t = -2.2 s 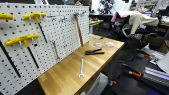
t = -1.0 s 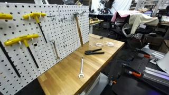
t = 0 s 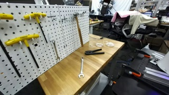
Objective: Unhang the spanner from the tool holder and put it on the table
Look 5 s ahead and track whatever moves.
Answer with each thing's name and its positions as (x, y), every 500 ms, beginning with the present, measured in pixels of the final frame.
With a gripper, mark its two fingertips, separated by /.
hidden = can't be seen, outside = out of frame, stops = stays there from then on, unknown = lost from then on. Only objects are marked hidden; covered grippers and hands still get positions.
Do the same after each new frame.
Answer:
gripper: (102, 14)/(102, 13) (101, 14)/(101, 13) (89, 19)/(86, 18) (83, 29)/(77, 31) (82, 28)/(75, 30) (70, 29)/(60, 33) (64, 30)/(55, 34) (62, 31)/(53, 35) (63, 36)/(53, 41) (63, 43)/(55, 48) (62, 44)/(53, 50)

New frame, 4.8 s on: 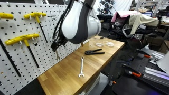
small silver spanner: (56, 50) (56, 50) (56, 48) (55, 47) (56, 48) (60, 49) (69, 50) (77, 55) (78, 61) (73, 65) (69, 69)
gripper: (63, 45)/(54, 50) (62, 44)/(53, 49) (60, 45)/(54, 48) (57, 48)/(55, 49) (56, 48)/(54, 49) (61, 48)/(60, 49) (66, 48)/(65, 49) (78, 55)/(77, 56) (77, 58)/(76, 59) (72, 62)/(71, 62) (71, 62)/(66, 63)

